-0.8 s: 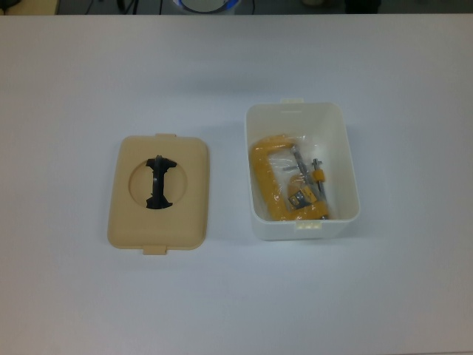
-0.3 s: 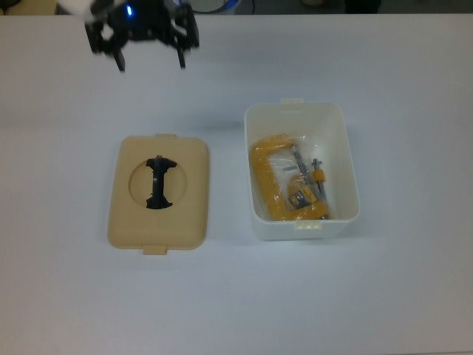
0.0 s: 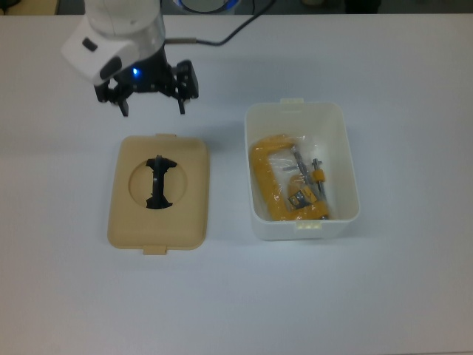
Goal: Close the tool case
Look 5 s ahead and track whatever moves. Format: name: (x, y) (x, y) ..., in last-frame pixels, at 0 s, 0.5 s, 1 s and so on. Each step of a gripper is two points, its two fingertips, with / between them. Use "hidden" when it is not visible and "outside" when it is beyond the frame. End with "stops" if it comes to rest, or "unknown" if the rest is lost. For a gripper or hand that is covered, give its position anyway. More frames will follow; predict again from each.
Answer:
tan lid with black handle: (159, 192) (159, 192) (159, 192) (159, 192) (154, 188) (148, 152) (193, 134) (252, 132) (272, 136) (282, 144) (293, 151)
gripper: (129, 112)/(181, 110) (127, 149)/(175, 149) (130, 167)/(173, 168) (146, 175)/(166, 176) (155, 176)/(160, 176) (140, 127)/(146, 127) (166, 103)/(173, 103) (249, 102)/(255, 102) (273, 110)/(279, 110) (283, 122)/(288, 122) (294, 129)/(299, 129)

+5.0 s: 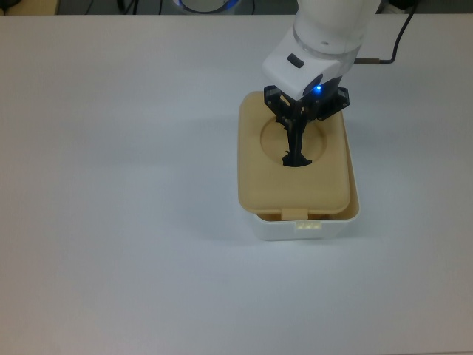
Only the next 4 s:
gripper: (294, 129)/(300, 130) (291, 134)/(308, 135) (286, 128)/(331, 132) (277, 103)/(329, 106) (225, 54)/(282, 56) (132, 42)/(190, 48) (112, 41)/(171, 47) (104, 21)/(165, 28) (101, 8)/(163, 15)

